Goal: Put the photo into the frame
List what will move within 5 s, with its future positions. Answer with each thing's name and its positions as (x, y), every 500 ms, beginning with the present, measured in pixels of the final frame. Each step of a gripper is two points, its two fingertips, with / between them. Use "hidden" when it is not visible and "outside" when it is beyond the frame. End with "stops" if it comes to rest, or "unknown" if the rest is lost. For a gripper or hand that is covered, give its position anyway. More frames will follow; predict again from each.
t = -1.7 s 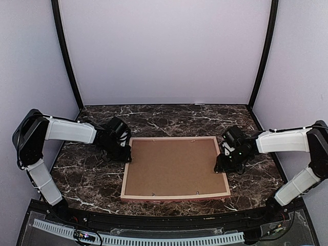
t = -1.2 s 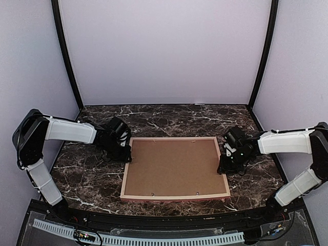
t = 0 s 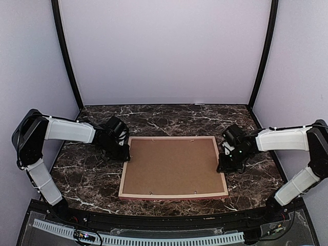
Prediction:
pink picture frame with cat photo: (173, 163) (173, 163) (172, 163) (165, 155) (165, 153) (165, 150) (165, 149) (164, 146) (162, 139) (158, 134) (154, 130)
robot's left gripper: (124, 159)/(129, 159) (119, 156)/(133, 158) (122, 146)/(138, 148) (152, 154)/(165, 167) (169, 165)/(175, 187) (165, 165)/(169, 181) (166, 165)/(168, 174) (164, 161)/(166, 170) (165, 143)/(166, 149) (159, 104)/(162, 110) (141, 92)/(144, 94)
robot's right gripper: (218, 171)/(223, 171) (218, 174)/(226, 174) (220, 175)/(223, 176) (210, 162)/(213, 162) (211, 152)/(213, 152) (214, 153)/(216, 153) (213, 152)/(217, 152) (212, 133)/(220, 135) (217, 113)/(224, 115) (223, 99)/(231, 102) (220, 104)/(228, 106)

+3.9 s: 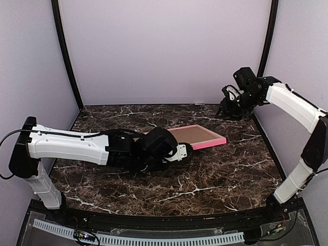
pink picture frame with cat photo: (162, 140) (158, 135) (154, 131) (150, 126) (152, 130) (154, 134) (155, 137) (155, 139) (155, 140) (159, 137) (172, 124)
robot's left gripper: (165, 147)/(166, 153) (162, 112)/(165, 118) (143, 91)/(146, 94) (144, 98)/(147, 100) (147, 102)/(148, 104) (149, 106)/(151, 109) (157, 112)/(158, 115) (155, 116)/(156, 120) (157, 106)/(159, 115) (154, 99)/(160, 117) (118, 67)/(135, 80)
robot's right gripper: (216, 117)/(224, 119) (222, 102)/(230, 104) (221, 103)/(229, 106) (216, 101)/(225, 103) (206, 91)/(217, 87) (200, 89)/(208, 77) (194, 105)/(198, 93) (196, 112)/(198, 104) (196, 116)/(197, 110) (196, 116)/(197, 113) (208, 104)/(210, 104)

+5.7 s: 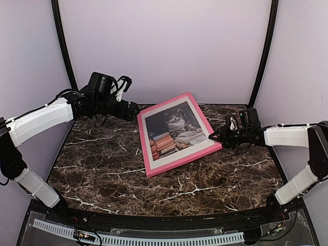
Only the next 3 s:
pink picture frame with cat photo: (174, 132) (172, 141) stops
robot's left gripper: (121, 105)/(139, 111) (121, 111)/(139, 117) (107, 120)/(126, 122) (86, 121)/(105, 120) (67, 116)/(87, 114) (70, 119)/(90, 118) (70, 120)/(90, 119)
robot's right gripper: (209, 137)/(213, 140) (211, 150)/(216, 156) (220, 121)/(235, 126) (236, 111)/(256, 114) (248, 109)/(268, 112) (251, 112)/(271, 115) (250, 113)/(270, 116)

